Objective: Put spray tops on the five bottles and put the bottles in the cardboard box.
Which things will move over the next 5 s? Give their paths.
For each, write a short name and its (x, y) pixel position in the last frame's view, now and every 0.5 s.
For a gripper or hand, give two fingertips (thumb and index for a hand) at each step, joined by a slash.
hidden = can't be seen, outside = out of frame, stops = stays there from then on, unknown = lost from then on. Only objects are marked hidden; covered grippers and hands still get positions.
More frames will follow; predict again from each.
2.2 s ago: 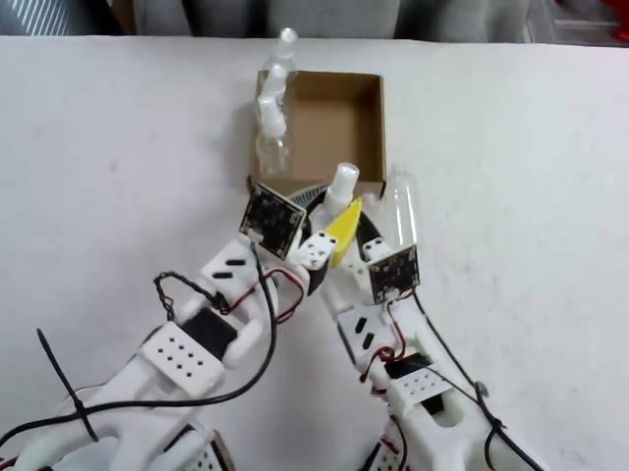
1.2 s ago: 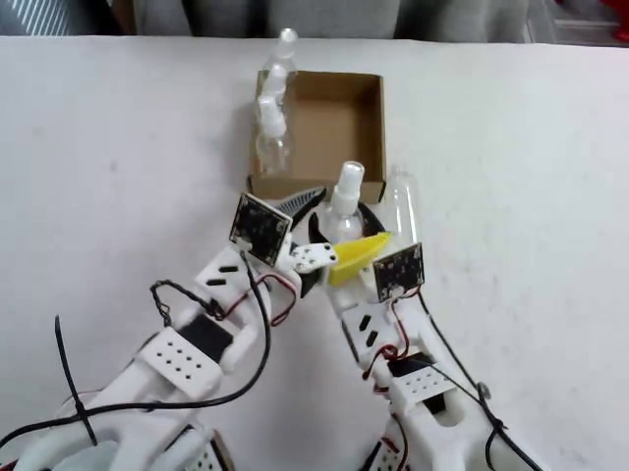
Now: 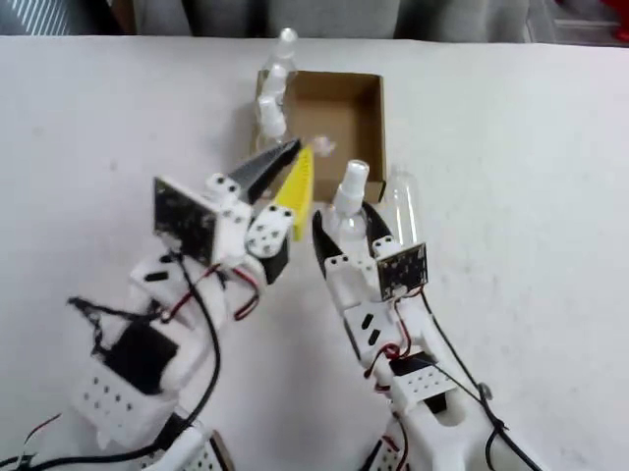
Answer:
clear spray bottle with white top: (348, 212) (381, 163) (387, 79) (367, 48) (353, 62) (348, 66) (352, 68) (348, 74) (348, 72) (355, 71) (360, 72)
left gripper: (300, 140)/(311, 145) (242, 208)/(252, 212) (212, 236)/(220, 237) (214, 250)/(223, 252) (219, 253)/(228, 255) stops
right gripper: (317, 210)/(364, 201) (352, 153)/(405, 152) (354, 71)/(413, 72) (338, 39)/(387, 39) (327, 52)/(369, 49) (326, 57)/(363, 50) (331, 58)/(368, 52) (328, 65)/(363, 58) (327, 63)/(363, 56) (331, 64)/(373, 56) (335, 64)/(382, 59)
human hand: outside outside outside outside outside outside (432, 468)/(439, 452) (421, 465)/(431, 445) (416, 467)/(426, 446) (412, 468)/(419, 451) (413, 469)/(418, 454)

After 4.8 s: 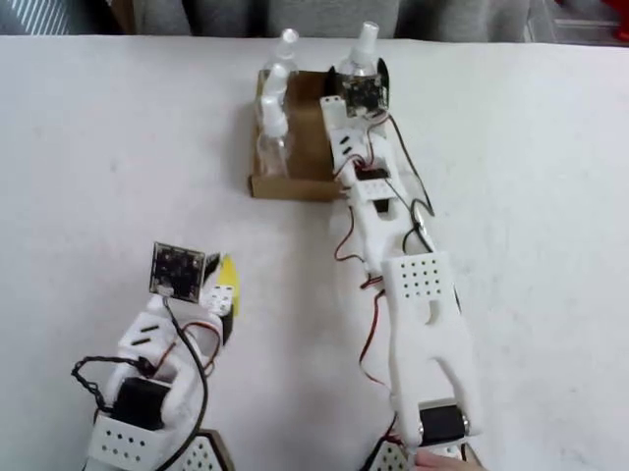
right gripper: (332, 66)/(380, 58) (338, 62)/(385, 60) (343, 59)/(388, 60) (344, 52)/(390, 55) (349, 28)/(395, 32) (362, 0)/(407, 0) outside (440, 69)/(480, 71) (427, 139)/(467, 141) (402, 187)/(444, 187) (389, 200)/(430, 198)
human hand: (412, 469)/(417, 454) (415, 469)/(419, 454) (417, 469)/(419, 455) (418, 469)/(417, 457) (429, 469)/(432, 460) outside outside outside outside outside outside

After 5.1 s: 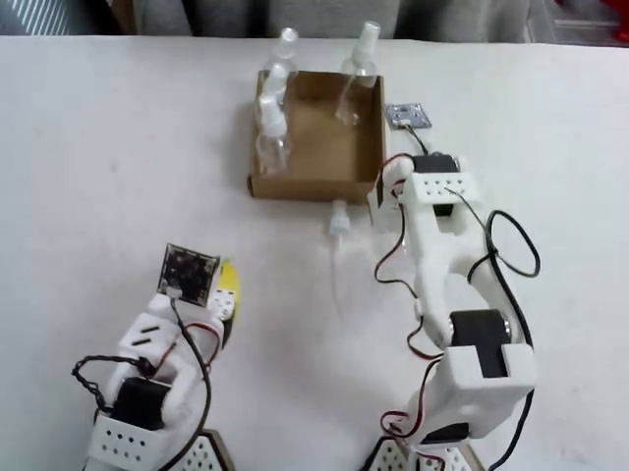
clear plastic bottle: (403, 211) (403, 211) (406, 216) (411, 263) (414, 287) (429, 290) stops
left gripper: (219, 257)/(227, 259) (219, 257)/(227, 259) (219, 257)/(227, 259) (219, 259)/(227, 261) (219, 261)/(227, 263) (219, 261)/(227, 263) (219, 261)/(227, 263) (219, 261)/(227, 263) (219, 264)/(227, 266) (218, 274)/(226, 276) (219, 265)/(227, 266)
right gripper: (386, 203)/(428, 200) (384, 204)/(425, 201) (395, 214)/(435, 212) (402, 263)/(441, 258) (410, 289)/(448, 282) (428, 289)/(464, 286) (429, 289)/(466, 286) (435, 271)/(474, 268) (441, 261)/(482, 264) (427, 265)/(469, 268) (423, 248)/(464, 250)

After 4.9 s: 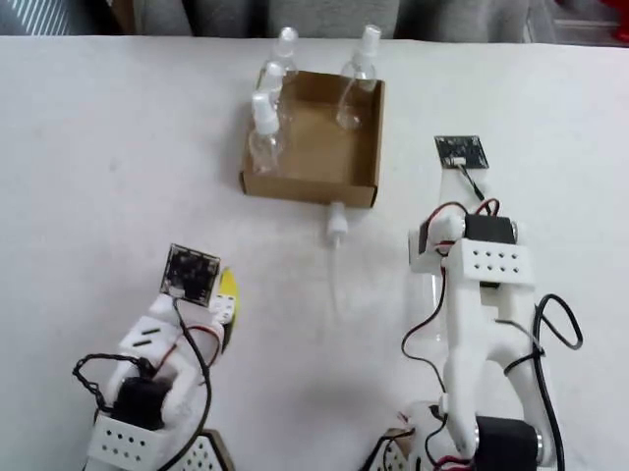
clear plastic bottle: (429, 290) (431, 290) (430, 290) (428, 288) (429, 288) (431, 289) (432, 289) (432, 284) (432, 270) (402, 241) (400, 224)
right gripper: (423, 245)/(464, 247) (425, 257)/(466, 261) (423, 262)/(464, 271) (421, 263)/(461, 276) (426, 260)/(465, 276) (426, 262)/(462, 279) (427, 263)/(459, 283) (425, 261)/(457, 279) (420, 252)/(456, 262) (380, 226)/(422, 228) (374, 209)/(418, 208)

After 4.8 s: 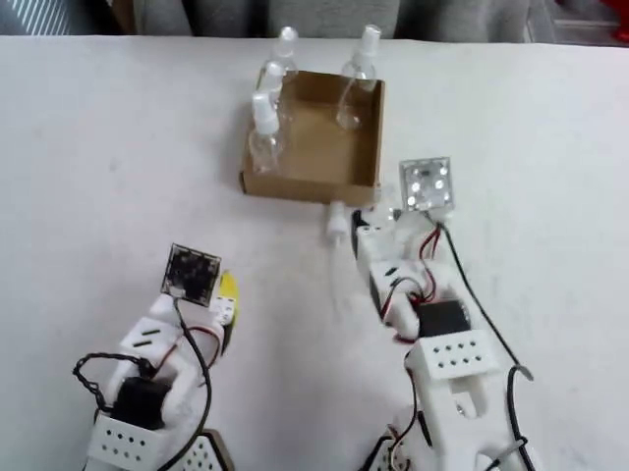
clear plastic bottle: (384, 224) (424, 225) (456, 227) stops
left gripper: (219, 269)/(227, 271) (217, 260)/(225, 261) (219, 245)/(230, 246) (250, 219)/(271, 222) (311, 229)/(339, 234) (326, 217)/(359, 221) (325, 215)/(358, 219) (324, 213)/(358, 216) (326, 213)/(360, 216) (327, 213)/(361, 216) (329, 216)/(352, 219)
right gripper: (357, 211)/(401, 207) (399, 207)/(444, 209) (433, 204)/(478, 210) (433, 205)/(478, 212) stops

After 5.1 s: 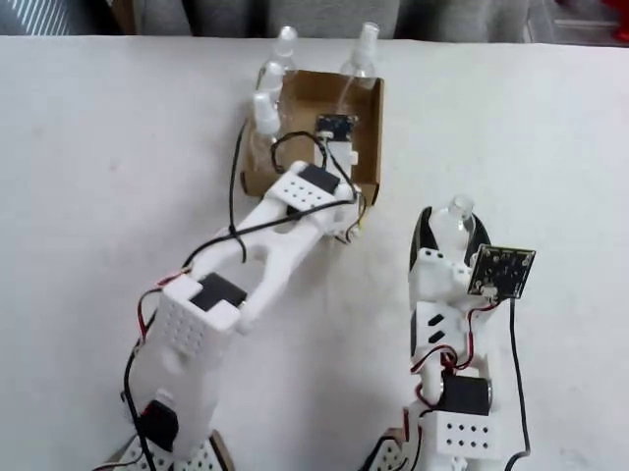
clear plastic bottle: (452, 229) (451, 229) (425, 224) (359, 216) (306, 211) (286, 241) (279, 247) stops
white spray top with tube: (336, 242) (335, 242) (325, 244) (285, 238) (230, 217) (208, 177) (156, 113) (203, 103) (250, 113) (260, 135) (283, 173)
left gripper: (329, 217)/(350, 220) (328, 217)/(349, 220) (318, 222)/(340, 226) (275, 224)/(299, 226) (214, 210)/(244, 207) (190, 163)/(221, 157) (123, 102)/(170, 89) (175, 81)/(221, 78) (230, 84)/(271, 90) (245, 111)/(282, 116) (270, 158)/(306, 162)
right gripper: (429, 206)/(474, 214) (429, 207)/(473, 215) (400, 205)/(445, 207) (328, 203)/(371, 191) (273, 205)/(317, 187) (251, 242)/(288, 219) (244, 248)/(281, 224) stops

